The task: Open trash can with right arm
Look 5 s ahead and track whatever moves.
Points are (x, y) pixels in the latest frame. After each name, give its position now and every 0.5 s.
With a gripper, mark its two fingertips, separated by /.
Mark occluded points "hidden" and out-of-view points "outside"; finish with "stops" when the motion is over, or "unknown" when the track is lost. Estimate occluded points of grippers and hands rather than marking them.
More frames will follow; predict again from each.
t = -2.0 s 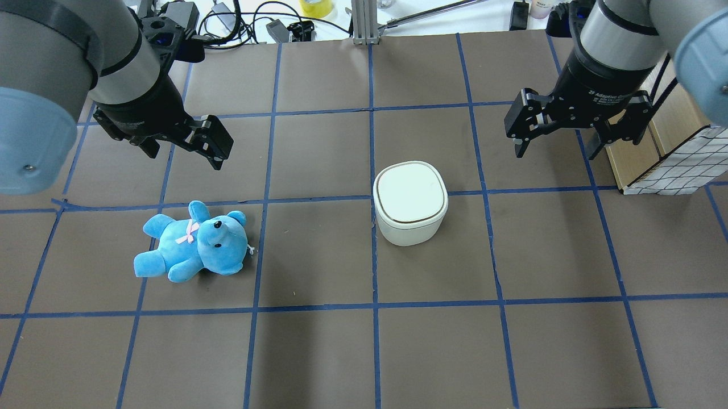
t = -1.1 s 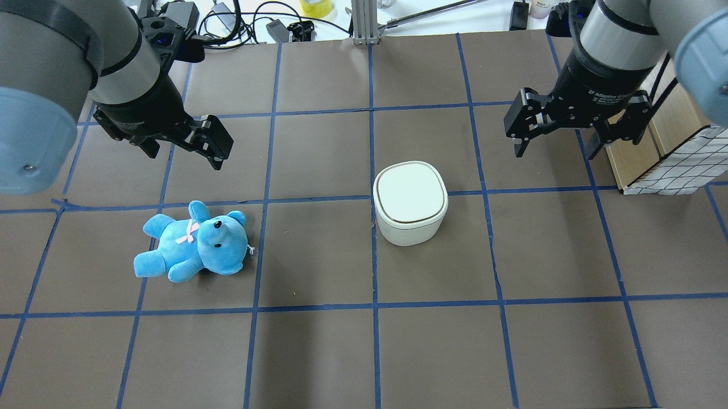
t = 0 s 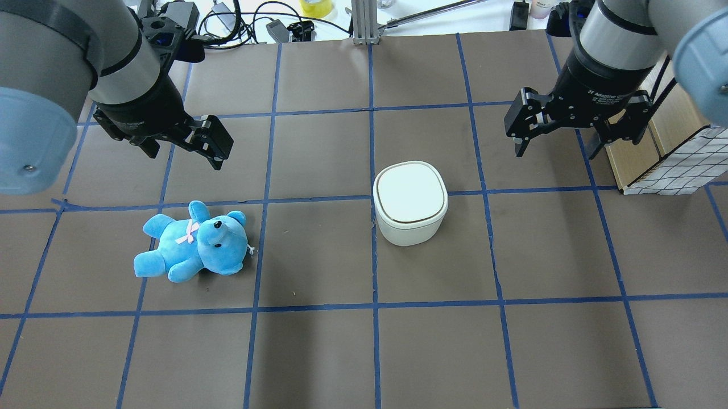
robot's right gripper: (521, 152)/(586, 155) (521, 153)/(586, 156) (520, 154)/(585, 157) (520, 155)/(585, 157) (519, 154)/(584, 157) (515, 153)/(577, 157) (518, 158)/(537, 160) (493, 160)/(494, 160) (457, 171)/(457, 171) (447, 186)/(447, 186) (442, 186)/(442, 186)

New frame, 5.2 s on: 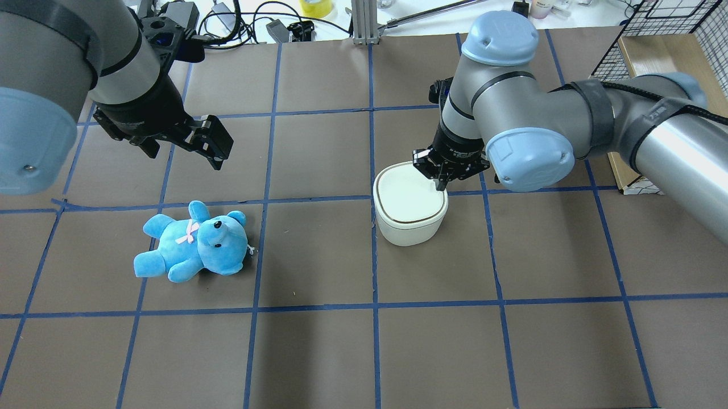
robot's right gripper: (441, 187)/(441, 187) (440, 188)/(440, 188) (440, 189)/(441, 189) (440, 191)/(440, 191) (437, 178)/(439, 178) (440, 153)/(471, 154) (474, 142)/(532, 144) (505, 148)/(567, 151) stops

